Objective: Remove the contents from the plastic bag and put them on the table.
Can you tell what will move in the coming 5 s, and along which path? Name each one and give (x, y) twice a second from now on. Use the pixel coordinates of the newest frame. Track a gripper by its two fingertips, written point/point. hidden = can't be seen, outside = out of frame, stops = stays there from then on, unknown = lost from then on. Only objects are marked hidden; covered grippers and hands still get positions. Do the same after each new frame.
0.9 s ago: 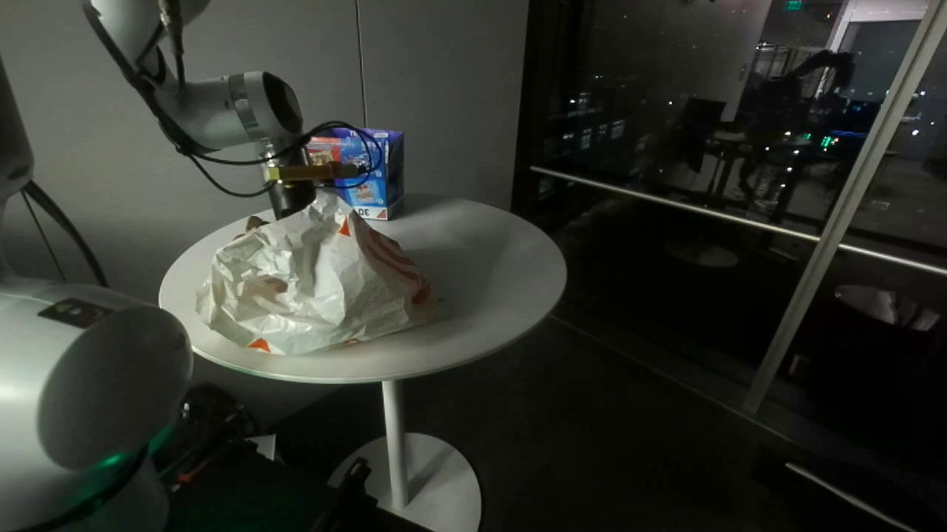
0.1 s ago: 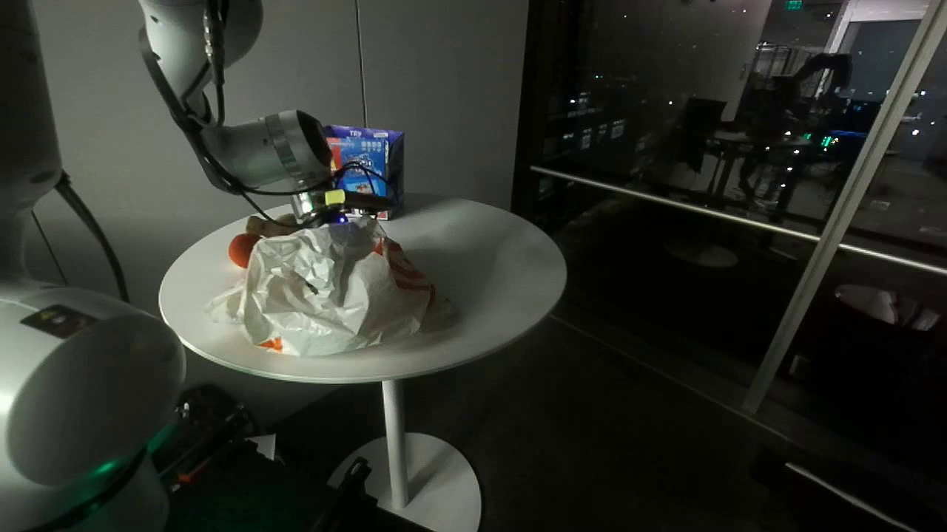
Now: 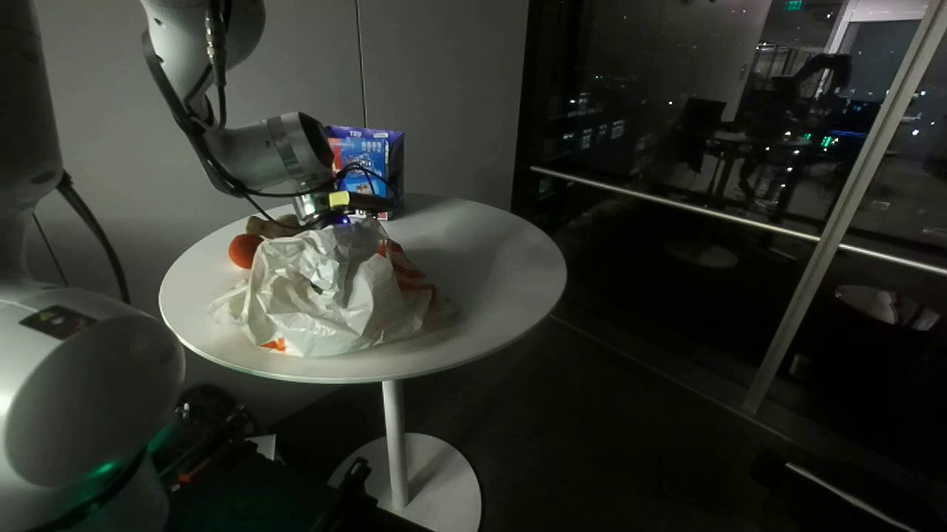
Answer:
dark rectangular box: hidden hidden hidden hidden hidden (284, 207) (284, 202) (285, 192) (286, 187) (289, 215) (289, 220)
gripper: (374, 300)/(344, 308) (391, 302)/(371, 316) (391, 302)/(382, 310) (362, 280)/(355, 287) (340, 264)/(338, 269) (305, 226)/(308, 230) (246, 197)/(253, 199) (248, 177)/(259, 177) (277, 197)/(286, 196) (284, 219)/(299, 218) (285, 206)/(295, 203)

